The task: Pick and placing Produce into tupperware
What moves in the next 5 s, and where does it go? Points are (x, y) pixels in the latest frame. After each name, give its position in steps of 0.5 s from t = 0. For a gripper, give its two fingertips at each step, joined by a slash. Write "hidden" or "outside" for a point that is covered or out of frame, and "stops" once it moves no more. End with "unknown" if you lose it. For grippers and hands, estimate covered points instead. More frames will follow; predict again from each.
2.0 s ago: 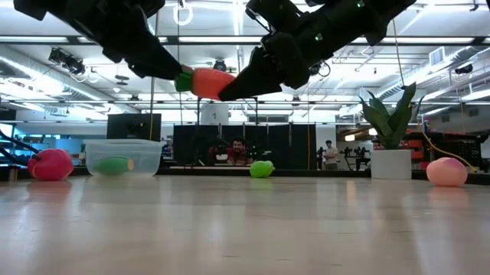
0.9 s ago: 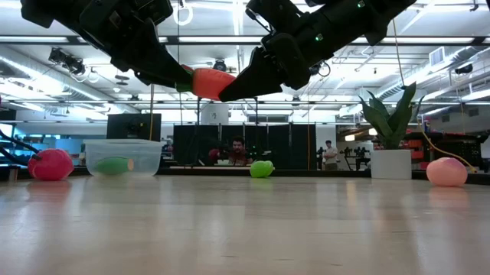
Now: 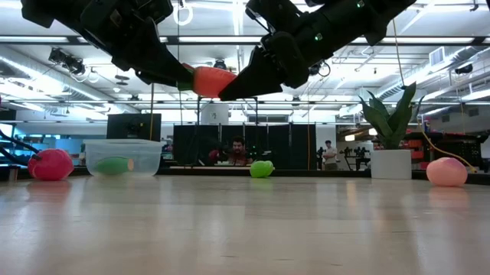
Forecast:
orange toy carrot: (212, 82) (212, 82) (213, 76) (176, 102) (139, 128) (141, 144) (143, 158) (144, 167) stops
robot's left gripper: (194, 86)/(191, 81) (194, 86)/(191, 81) (196, 80)/(197, 76) (157, 99)/(163, 99) (129, 125)/(135, 126) (134, 142)/(140, 144) (131, 148)/(140, 152) (135, 141)/(143, 144) (138, 121)/(144, 120) (161, 99)/(162, 94) (165, 86)/(164, 78)
robot's right gripper: (223, 97)/(224, 94) (246, 71)/(246, 74) (278, 38)/(275, 48) (280, 43)/(277, 52) (280, 43)/(277, 52) (280, 43)/(277, 52) (280, 44)/(277, 52) (280, 44)/(277, 52) (288, 53)/(285, 62) (347, 91)/(349, 100) (403, 121)/(419, 118)

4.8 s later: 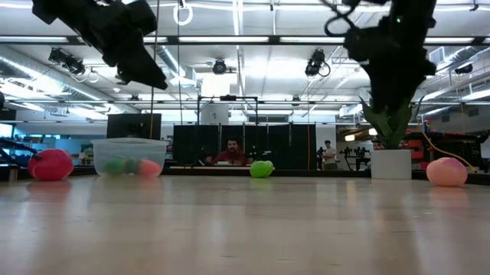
toy peach: (446, 172) (446, 172) (446, 172) (446, 172) (445, 172) (439, 172) (430, 172) (418, 165) (363, 133) (309, 99) (277, 68)
robot's left gripper: (166, 87)/(164, 80) (165, 86)/(163, 78) (165, 86)/(163, 78) (166, 84)/(164, 77) (167, 83)/(166, 75) (167, 83)/(165, 75) (167, 83)/(165, 75) (167, 83)/(165, 75) (167, 83)/(165, 75) (172, 78)/(169, 71) (182, 62)/(180, 55)
robot's right gripper: (378, 114)/(392, 116) (404, 122)/(415, 119) (413, 122)/(419, 120) (436, 142)/(443, 135) (441, 161)/(454, 154) (436, 178)/(450, 172) (429, 178)/(442, 172) (423, 175)/(436, 170) (371, 142)/(384, 143) (290, 88)/(301, 101) (270, 61)/(277, 76)

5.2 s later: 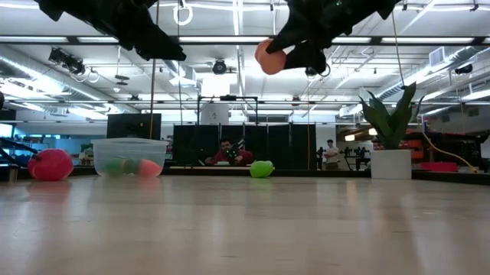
toy peach: (270, 57) (265, 38) (259, 20) (259, 17) stops
robot's left gripper: (186, 57)/(182, 51) (201, 35)/(197, 31) (227, 26)/(227, 26) (230, 14)/(229, 12) (240, 10)/(242, 8) (246, 16)/(249, 17) (248, 17)/(250, 18) (269, 20)/(273, 22) (269, 20)/(273, 22) (269, 20)/(273, 23) (268, 24)/(272, 27)
robot's right gripper: (268, 52)/(274, 68) (264, 38)/(268, 56) (258, 10)/(258, 33) (258, 10)/(258, 33) (258, 9)/(258, 32) (257, 8)/(257, 31) (258, 6)/(257, 30) (259, 6)/(258, 30) (259, 7)/(258, 31) (258, 10)/(258, 33) (260, 19)/(261, 42)

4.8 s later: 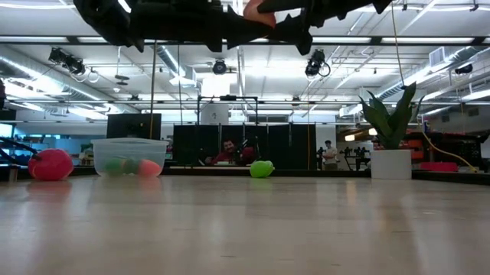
toy peach: (260, 15) (259, 15) (258, 10) (258, 13) (243, 25) (205, 63) (171, 93) (136, 123) (136, 134) (135, 145) (135, 152)
robot's left gripper: (268, 23)/(272, 25) (268, 24)/(272, 27) (268, 19)/(272, 20) (267, 24)/(272, 26) (249, 40)/(254, 39) (199, 76)/(205, 74) (155, 100)/(166, 100) (127, 130)/(139, 132) (132, 138)/(144, 139) (130, 147)/(142, 148) (130, 155)/(144, 157)
robot's right gripper: (259, 16)/(260, 39) (260, 24)/(262, 44) (262, 32)/(264, 53) (281, 71)/(285, 86) (303, 99)/(311, 109) stops

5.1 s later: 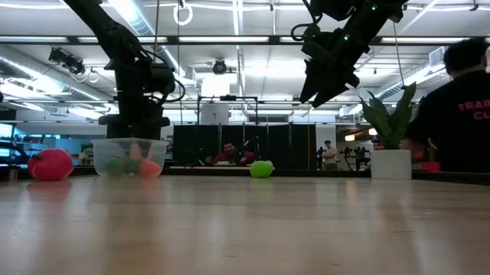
toy peach: (136, 154) (139, 162) stops
red toy apple: (51, 165) (51, 165) (51, 165) (51, 165) (51, 165) (51, 165) (71, 165) (81, 165) (83, 165) (82, 165) (79, 165)
robot's left gripper: (129, 155)/(145, 157) (133, 140)/(149, 142) (151, 107)/(163, 105) (92, 113)/(109, 114) (60, 134)/(81, 139) (45, 147)/(69, 153) (50, 157)/(77, 160) (66, 159)/(92, 159) (69, 158)/(93, 159) (73, 149)/(98, 150) (71, 155)/(97, 157)
robot's right gripper: (302, 102)/(314, 107) (302, 101)/(313, 107) (331, 96)/(338, 107) (329, 97)/(337, 106) (325, 95)/(332, 104) (320, 92)/(326, 101) stops

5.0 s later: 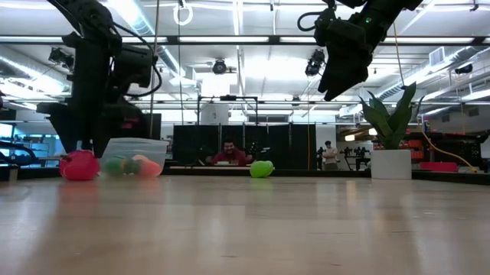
red toy apple: (79, 165) (76, 165) (76, 165) (76, 165) (77, 164) (82, 160) (86, 156) (98, 165) stops
robot's left gripper: (71, 155)/(97, 157) (66, 162)/(92, 166) (67, 162)/(93, 166) (68, 161)/(95, 167) (68, 161)/(91, 166) (68, 160)/(91, 166) (84, 150)/(103, 153) (99, 129)/(106, 130) (100, 129)/(102, 129) stops
robot's right gripper: (320, 92)/(326, 101) (320, 92)/(326, 101) (320, 92)/(326, 101) (318, 90)/(324, 99) (318, 90)/(324, 99) (318, 90)/(324, 99) (318, 90)/(324, 99) (318, 91)/(324, 99) (312, 98)/(318, 106) stops

